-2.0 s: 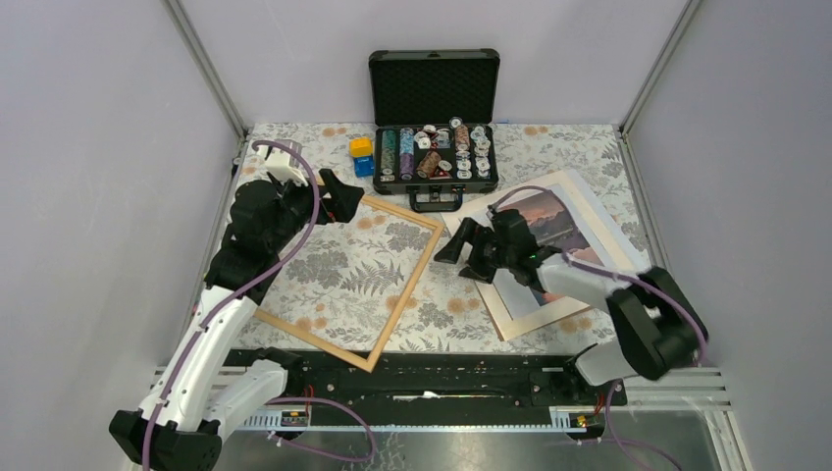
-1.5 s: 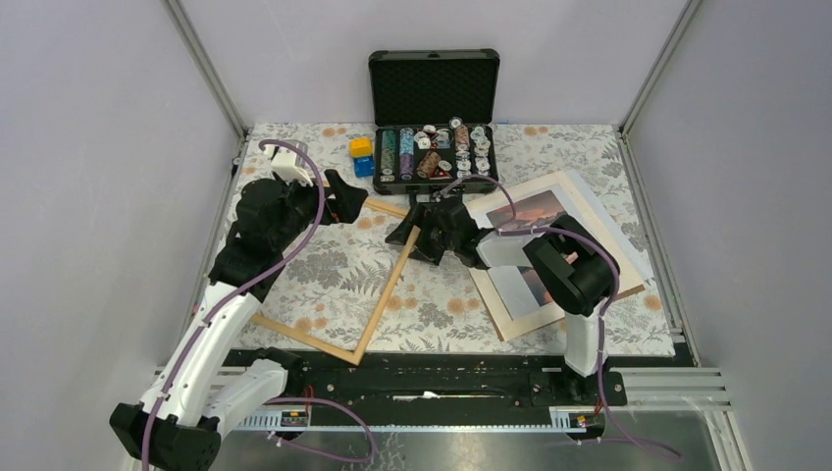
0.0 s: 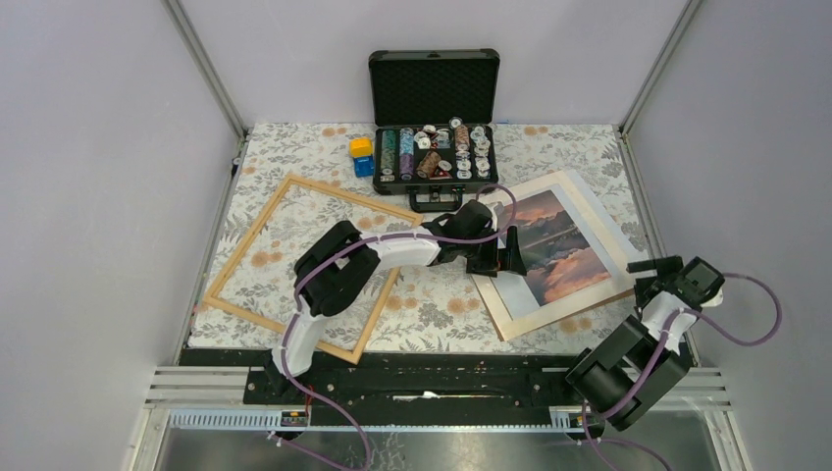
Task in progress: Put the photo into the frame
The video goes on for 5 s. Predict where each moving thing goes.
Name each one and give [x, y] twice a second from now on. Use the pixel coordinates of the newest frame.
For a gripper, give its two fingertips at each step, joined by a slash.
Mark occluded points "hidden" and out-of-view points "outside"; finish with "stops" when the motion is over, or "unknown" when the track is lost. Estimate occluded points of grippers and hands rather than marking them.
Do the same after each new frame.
clear plastic sheet: [551, 248] [551, 248] [551, 246] [551, 246] [551, 246] [551, 246] [549, 244] [547, 226] [496, 174] [433, 150] [408, 200]
robot's left gripper: [499, 274]/[527, 272] [502, 275]/[530, 272] [505, 275]/[531, 270] [506, 276]/[532, 270] [507, 275]/[532, 270] [507, 275]/[531, 271] [496, 275]/[522, 274] [461, 221]/[487, 221] [374, 171]/[412, 177] [311, 160]/[356, 160] [332, 176]/[376, 178]
robot's right gripper: [630, 268]/[637, 305] [603, 269]/[607, 302] [584, 267]/[588, 297] [581, 266]/[584, 287] [585, 266]/[586, 274] [580, 258]/[580, 264] [608, 241]/[608, 241] [628, 202]/[628, 202] [566, 126]/[566, 126] [381, 124]/[381, 124] [423, 215]/[423, 215]

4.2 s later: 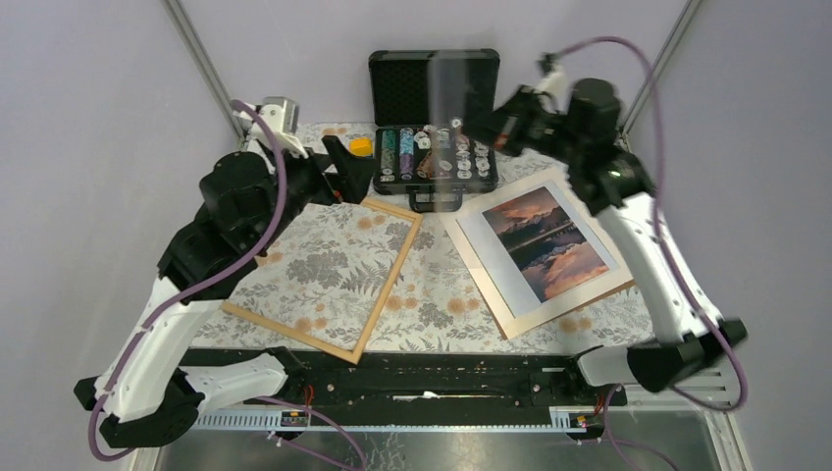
clear plastic sheet: [454, 140] [416, 159] [402, 236] [395, 244] [388, 250] [386, 251] [386, 250] stops
robot's left gripper: [335, 155]/[377, 158] [299, 160]/[345, 159] [339, 186]/[376, 181] [316, 220]/[344, 203] [325, 231]/[353, 215] [301, 209]/[330, 192] [291, 226]/[314, 202] [309, 236]/[330, 215] [322, 235]/[339, 215] [318, 221]/[336, 202] [329, 233]/[343, 212]
robot's right gripper: [462, 127]/[462, 127] [392, 142]/[392, 142] [433, 232]/[433, 232] [435, 240]/[436, 242] [419, 250]/[427, 257] [418, 255]/[418, 255] [419, 256]/[419, 256] [427, 254]/[427, 254] [433, 251]/[433, 251] stops

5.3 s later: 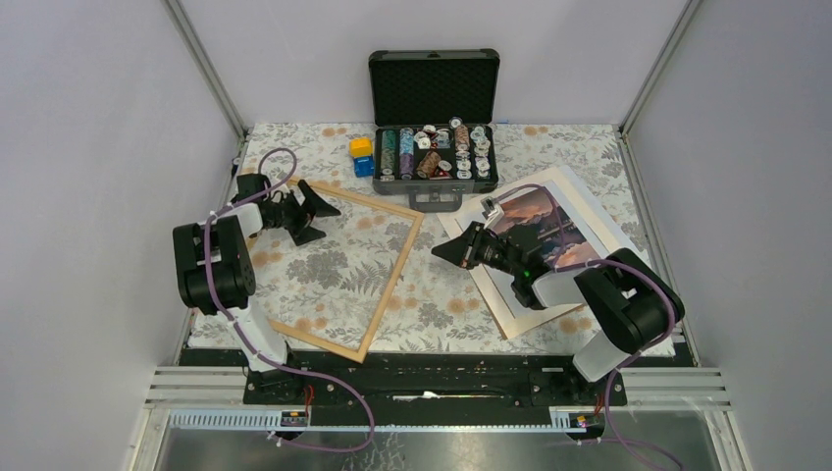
clear plastic sheet: [385, 245] [381, 246] [374, 248] [360, 252] [340, 256] [330, 259] [323, 261] [318, 262] [315, 263] stops
robot's left gripper: [326, 233]/[340, 213] [328, 235]/[338, 220] [328, 233]/[331, 228] [318, 219]/[320, 217] [296, 221]/[299, 217] [277, 223]/[281, 219] [272, 224]/[275, 220] [268, 223]/[272, 218] stops
robot's right gripper: [433, 249]/[433, 249] [440, 249]/[440, 249] [439, 249]/[439, 249] [429, 251]/[429, 251] [401, 255]/[401, 255] [384, 255]/[384, 255] [378, 263]/[378, 263] [378, 266]/[378, 266] [374, 264]/[374, 264] stops

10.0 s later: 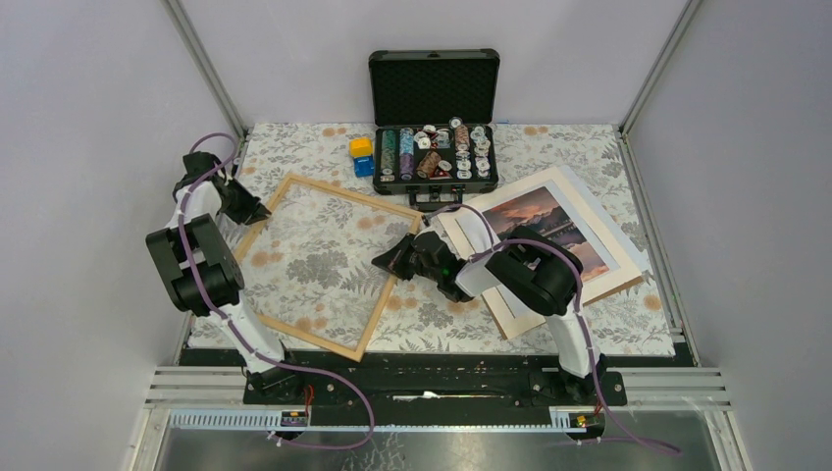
robot's left gripper: [266, 216]/[269, 212] [264, 215]/[269, 210] [249, 224]/[269, 199] [243, 208]/[266, 183] [248, 220]/[272, 197] [259, 204]/[281, 180] [290, 188]/[309, 164] [314, 173]/[334, 152] [346, 196]/[373, 181] [318, 303]/[347, 280] [315, 324]/[342, 296]
robot's right gripper: [373, 260]/[373, 260] [370, 258]/[370, 258] [370, 256]/[370, 256] [369, 256]/[369, 256] [366, 254]/[368, 256] [357, 246]/[380, 257] [380, 251]/[410, 258] [423, 221]/[436, 227] [412, 210]/[427, 215] [406, 212]/[425, 216] [401, 215]/[414, 218]

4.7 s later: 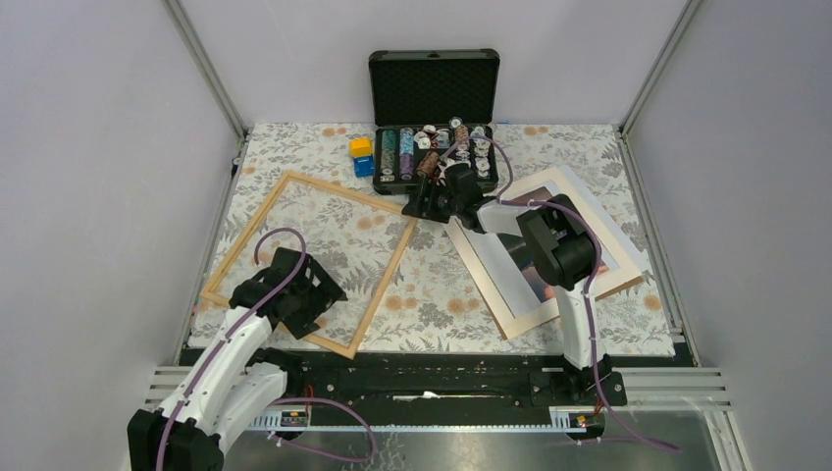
robot's right gripper: [402, 211]/[419, 214] [406, 225]/[419, 227] [390, 209]/[414, 196] [386, 222]/[407, 206] [385, 222]/[407, 205] [385, 223]/[405, 206] [384, 227]/[404, 212] [381, 233]/[402, 217] [380, 233]/[401, 215] [379, 235]/[403, 220] [394, 227]/[420, 224]

